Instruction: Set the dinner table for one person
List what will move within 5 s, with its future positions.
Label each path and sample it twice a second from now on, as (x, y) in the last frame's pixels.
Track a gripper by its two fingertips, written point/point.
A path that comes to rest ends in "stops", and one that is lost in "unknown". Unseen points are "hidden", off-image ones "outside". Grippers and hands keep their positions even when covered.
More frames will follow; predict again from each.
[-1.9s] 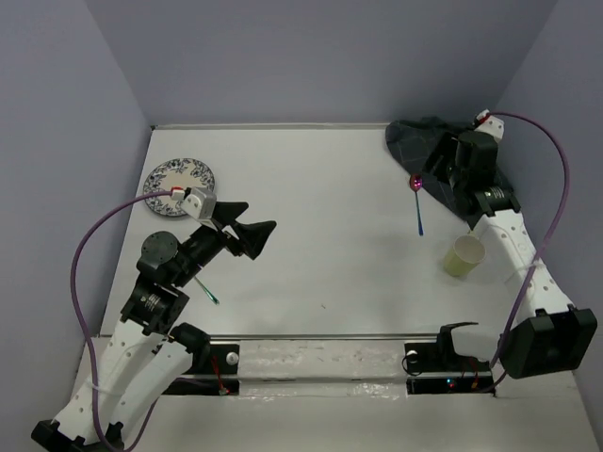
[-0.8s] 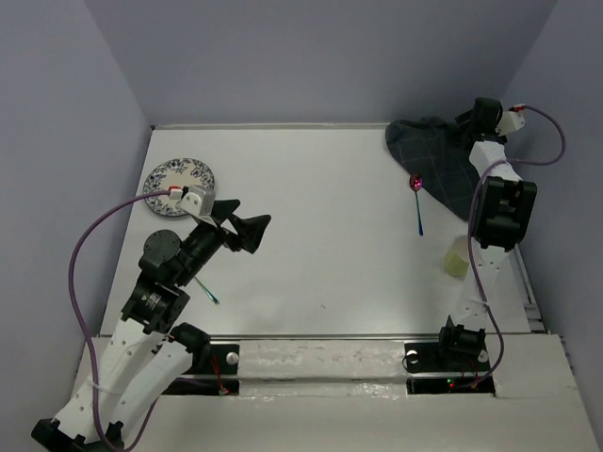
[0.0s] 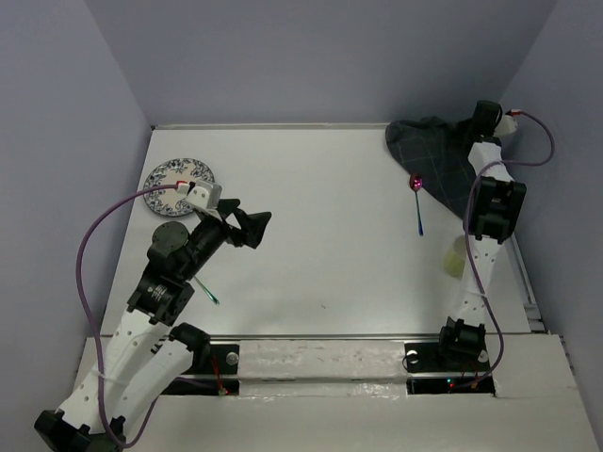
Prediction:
dark checked cloth placemat: (448, 162) (441, 151) (372, 110) (302, 229) (295, 249) (298, 252) (299, 252) (299, 252) (305, 247) (316, 240) (320, 240)
robot's left gripper: (241, 200)/(270, 212) (238, 199)/(267, 211) (219, 196)/(250, 200) (213, 219)/(238, 212) (227, 253)/(237, 247) (210, 219)/(224, 214) (205, 227)/(224, 222) (222, 238)/(231, 233) (240, 261)/(246, 256) (241, 272)/(251, 267) (239, 283)/(253, 278)
robot's right gripper: (463, 127)/(463, 127) (445, 96)/(445, 96) (349, 79)/(349, 79) (359, 260)/(359, 260) (361, 259)/(378, 261) (316, 276)/(319, 273) (279, 315)/(289, 303) (286, 299)/(286, 299) (331, 197)/(331, 197) (376, 183)/(376, 183) (367, 188)/(383, 190)

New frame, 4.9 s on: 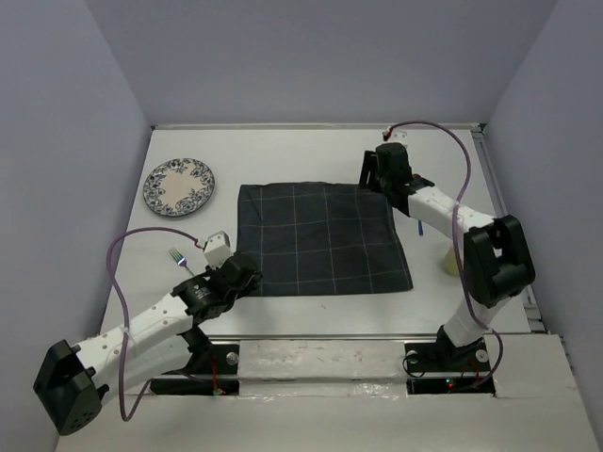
dark checked cloth placemat: (319, 240) (320, 239) (311, 230) stops
robot's left gripper: (238, 282)/(251, 276) (244, 278)/(258, 271) (231, 261)/(243, 253) (229, 237)/(241, 229) (224, 231)/(237, 222) (234, 210)/(245, 201) (241, 194)/(248, 189) (237, 181)/(245, 176) (217, 170)/(232, 160) (204, 197)/(229, 186) (224, 213)/(253, 219)
robot's right gripper: (364, 178)/(383, 180) (372, 253)/(372, 253) (359, 235)/(359, 235) (361, 236)/(361, 236) (366, 252)/(366, 252) (365, 254)/(365, 254) (366, 257)/(366, 257) (365, 258)/(366, 258) (363, 231)/(370, 233) (383, 223)/(392, 225) (416, 211)/(435, 218)

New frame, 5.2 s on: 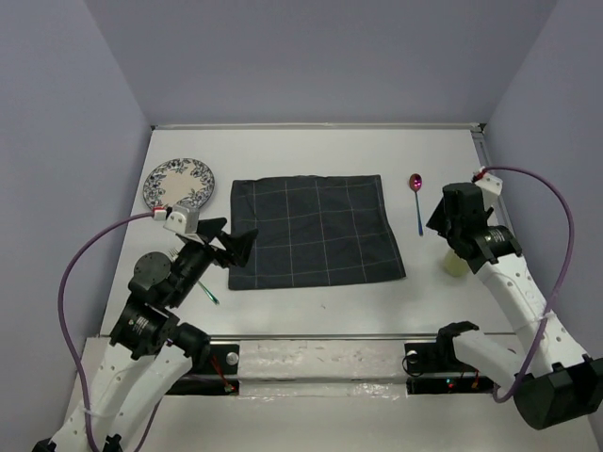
yellow-green mug: (464, 255) (464, 255) (442, 237) (386, 191) (358, 177) (363, 178) (368, 181) stops
robot's left gripper: (226, 218)/(255, 227) (227, 222)/(256, 234) (225, 221)/(254, 233) (225, 220)/(255, 228) (229, 221)/(259, 228) (229, 221)/(260, 228) (222, 221)/(253, 221) (192, 221)/(217, 206) (177, 222)/(189, 199) (170, 228)/(178, 204) (174, 211)/(176, 205)
robot's right gripper: (440, 218)/(459, 227) (451, 233)/(469, 243) (457, 242)/(457, 242) (381, 171)/(381, 171) (347, 174)/(347, 174) (353, 174)/(353, 174) (351, 179)/(365, 176) (358, 167)/(379, 165) (356, 223)/(375, 220) (361, 230)/(378, 227) (360, 230)/(377, 227)

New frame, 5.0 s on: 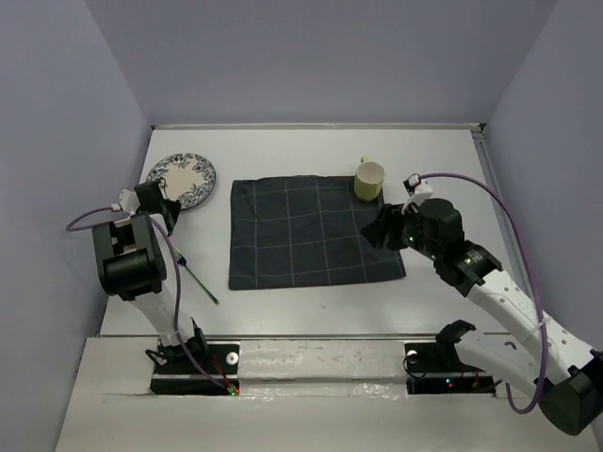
blue floral plate: (181, 182) (193, 176) (236, 159) (299, 216) (307, 224) (306, 230) stops
iridescent spoon: (417, 200) (417, 200) (417, 200) (417, 200) (417, 200) (417, 200) (417, 200) (417, 200) (417, 200) (418, 199) (408, 208)
robot's left gripper: (175, 209)/(176, 206) (175, 196)/(175, 196) (201, 180)/(201, 180) (269, 230)/(269, 230) (274, 231)/(274, 231) (275, 237)/(275, 237) (265, 229)/(281, 216) (238, 197)/(262, 192) (217, 204)/(247, 209) (221, 207)/(252, 213) (221, 207)/(252, 214)
robot's right gripper: (360, 230)/(377, 227) (363, 224)/(380, 222) (369, 226)/(386, 225) (376, 225)/(393, 226) (376, 227)/(394, 228) (378, 227)/(395, 229) (404, 220)/(416, 224) (427, 211)/(434, 216) (420, 200)/(427, 203) (418, 202)/(419, 202) (424, 203)/(424, 203)

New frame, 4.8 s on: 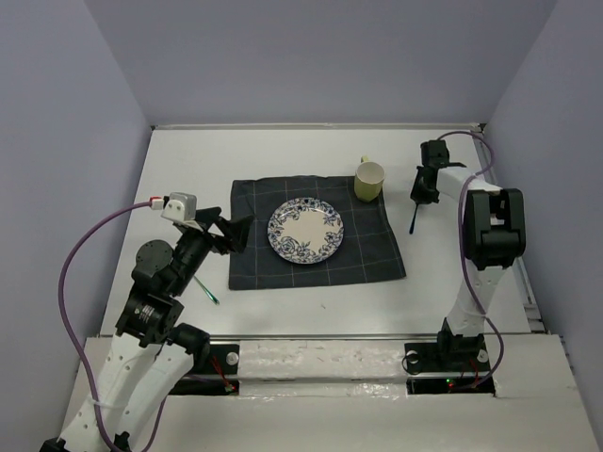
iridescent spoon: (418, 199) (386, 228) (360, 236) (359, 232) stops
iridescent fork: (192, 274) (192, 274) (192, 274) (192, 274) (192, 274) (192, 274) (192, 274) (192, 274) (192, 277) (205, 256) (252, 217)
robot's left gripper: (221, 207)/(251, 214) (220, 208)/(251, 214) (219, 207)/(250, 213) (220, 207)/(251, 213) (219, 207)/(250, 212) (216, 207)/(247, 211) (141, 176)/(180, 172) (149, 178)/(187, 172) (158, 183)/(195, 179) (170, 187)/(206, 185) (201, 209)/(233, 209)
robot's right gripper: (420, 202)/(420, 202) (390, 217)/(390, 217) (360, 237)/(360, 237) (359, 229)/(359, 229) (358, 227)/(360, 228) (339, 220)/(349, 219) (221, 272)/(230, 264) (192, 287)/(200, 276) (199, 279)/(199, 279) (208, 261)/(208, 261) (254, 222)/(254, 222)

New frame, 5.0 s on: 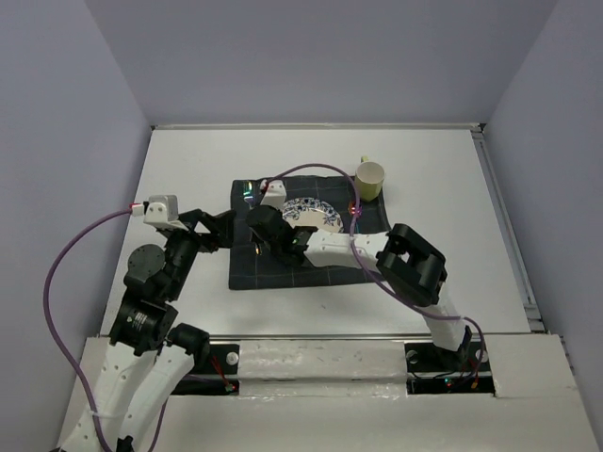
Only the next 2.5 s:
iridescent fork: (253, 217) (263, 229) (259, 231) stops
robot's right gripper: (254, 222)/(254, 222) (265, 234)/(265, 234) (261, 236)/(261, 236) (257, 238)/(257, 238) (252, 240)/(261, 241) (256, 223)/(287, 220)

